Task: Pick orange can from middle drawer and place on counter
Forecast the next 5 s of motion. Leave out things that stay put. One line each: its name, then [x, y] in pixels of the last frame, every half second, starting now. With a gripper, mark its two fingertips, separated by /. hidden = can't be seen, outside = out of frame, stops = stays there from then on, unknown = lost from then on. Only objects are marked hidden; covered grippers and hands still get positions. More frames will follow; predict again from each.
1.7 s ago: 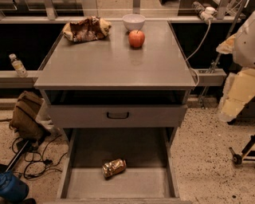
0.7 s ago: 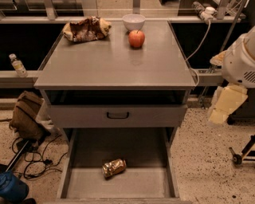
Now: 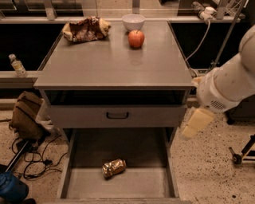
robot gripper: [182, 137]/[192, 81] [172, 133]/[187, 80] [160, 139]/[177, 88] [149, 150]/[165, 102] [137, 161]/[153, 116] [129, 164]/[145, 123] [121, 167]/[136, 130] [116, 169]/[131, 134] [112, 174]/[127, 139] [110, 180]/[124, 147] [107, 180]/[121, 148]

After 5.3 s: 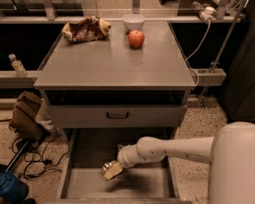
crumpled orange can: [114, 168] [114, 167] [111, 167] [107, 167] [104, 168] [105, 167] [107, 165] [111, 159] [112, 158] [110, 155] [100, 149]
robot gripper: [105, 178]/[118, 145] [106, 178]/[119, 146] [105, 181]/[118, 149] [104, 183]/[116, 153] [103, 178]/[113, 157] [104, 173]/[111, 159] [106, 171]/[112, 157] [110, 166]/[116, 151] [111, 165]/[117, 150] [109, 162]/[115, 147] [101, 157]/[107, 139]

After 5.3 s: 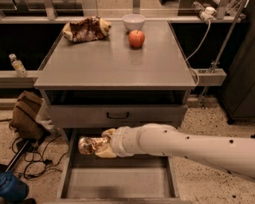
crumpled orange can: [94, 145] [93, 139] [93, 135] [98, 117] [105, 106] [107, 94] [114, 78] [123, 64] [129, 66] stops
robot gripper: [96, 153]/[102, 134] [94, 148]/[100, 127] [94, 143]/[100, 124] [99, 127]/[105, 106] [105, 117]/[112, 95] [108, 105]/[116, 83] [115, 88]/[123, 66] [124, 75]/[131, 53] [129, 76]/[137, 57] [128, 76]/[135, 57] [127, 76]/[135, 57]

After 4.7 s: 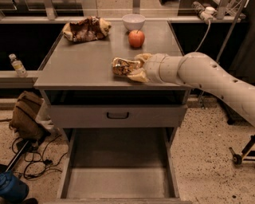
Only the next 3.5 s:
robot gripper: [127, 76]/[135, 57] [127, 76]/[135, 57] [127, 76]/[135, 57] [127, 76]/[139, 52] [125, 81]/[151, 41] [133, 88]/[158, 43] [141, 94]/[165, 45] [158, 101]/[185, 43]

